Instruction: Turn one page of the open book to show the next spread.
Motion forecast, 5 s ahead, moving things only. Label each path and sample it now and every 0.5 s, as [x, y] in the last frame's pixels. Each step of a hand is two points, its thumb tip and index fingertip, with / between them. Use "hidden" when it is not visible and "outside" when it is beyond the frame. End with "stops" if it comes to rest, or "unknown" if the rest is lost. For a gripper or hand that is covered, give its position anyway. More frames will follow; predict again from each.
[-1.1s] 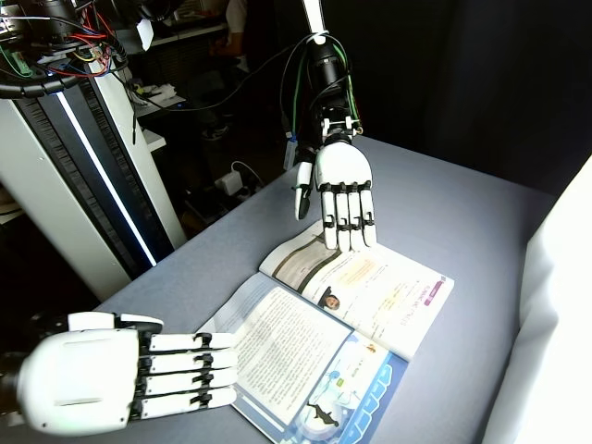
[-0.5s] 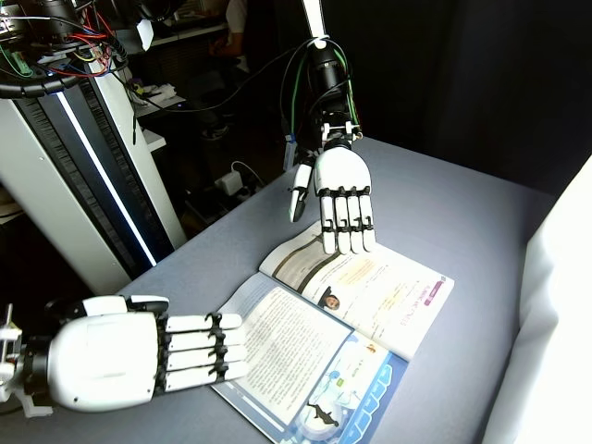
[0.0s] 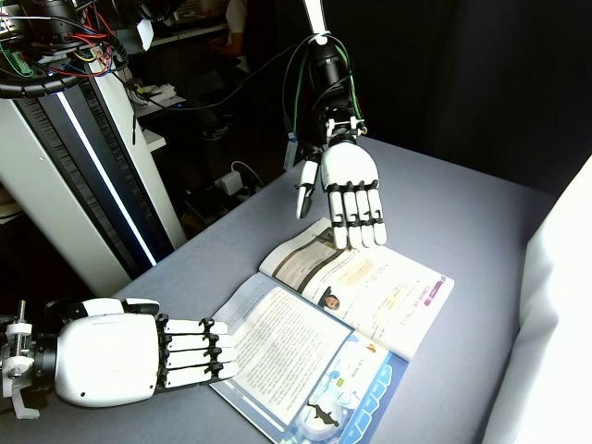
blue-bordered book page: [298, 364] [298, 364] [298, 364] [303, 360] [317, 347] [332, 327] [347, 306] [336, 306] [306, 334] [298, 352] [298, 364]
left robot hand: [158, 306]/[227, 327] [154, 309]/[220, 332] [156, 312]/[222, 336] [165, 311]/[231, 333] [187, 299]/[253, 319] [214, 271]/[276, 281] [240, 244]/[300, 243] [243, 212]/[302, 201] [228, 187]/[292, 168] [202, 212]/[271, 201] [166, 285]/[237, 302]
right robot hand: [300, 217]/[341, 247] [309, 215]/[351, 241] [313, 209]/[357, 230] [317, 202]/[365, 220] [322, 200]/[370, 213] [326, 196]/[376, 206] [330, 192]/[382, 199] [338, 186]/[393, 191] [345, 183]/[400, 186] [342, 183]/[397, 186] [337, 181]/[391, 184]

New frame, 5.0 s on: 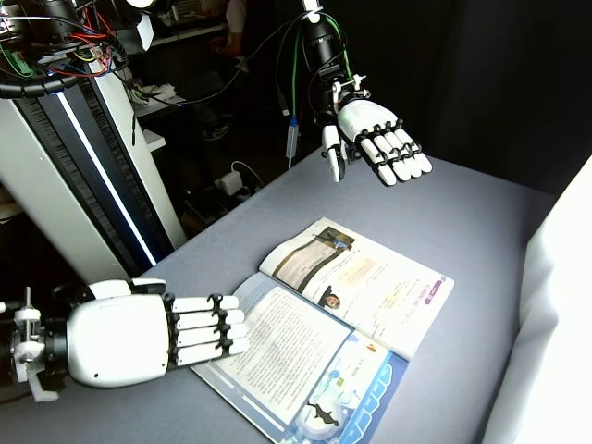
blue-bordered book page: [298, 364] [298, 364] [299, 362] [315, 346] [339, 310] [354, 296] [352, 291] [350, 276] [354, 267] [353, 275] [353, 283]
left robot hand: [166, 285]/[237, 302] [152, 310]/[215, 336] [149, 316]/[215, 339] [177, 302]/[239, 314] [216, 274]/[276, 277] [245, 237]/[302, 232] [253, 194]/[310, 178] [256, 154]/[311, 128] [212, 137]/[270, 99] [202, 186]/[270, 166] [192, 234]/[269, 234]
right robot hand: [337, 181]/[391, 184] [338, 182]/[392, 186] [337, 184]/[390, 189] [338, 182]/[392, 187] [341, 179]/[397, 182] [346, 176]/[402, 177] [354, 172]/[415, 167] [357, 170]/[417, 166] [352, 173]/[414, 166] [345, 176]/[404, 171] [337, 178]/[394, 175]

